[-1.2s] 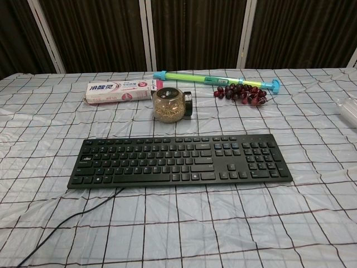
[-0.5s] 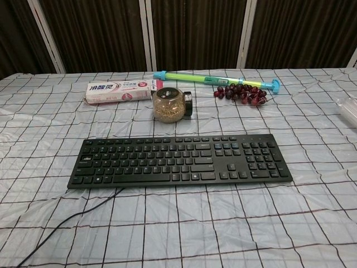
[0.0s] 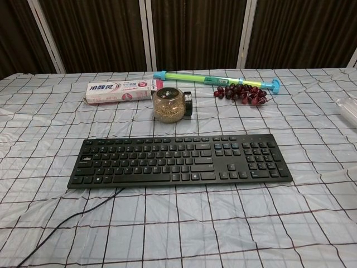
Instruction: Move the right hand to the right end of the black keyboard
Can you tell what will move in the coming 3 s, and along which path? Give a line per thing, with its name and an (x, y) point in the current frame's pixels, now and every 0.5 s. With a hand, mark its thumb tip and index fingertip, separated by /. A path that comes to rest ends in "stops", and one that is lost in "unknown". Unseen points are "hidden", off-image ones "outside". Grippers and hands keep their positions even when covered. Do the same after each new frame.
right robot hand: outside (336, 143)/(313, 113) (281, 151)/(267, 128) (266, 157)/(255, 139) (263, 162)/(252, 144) (260, 164)/(251, 146) (260, 165)/(250, 146)

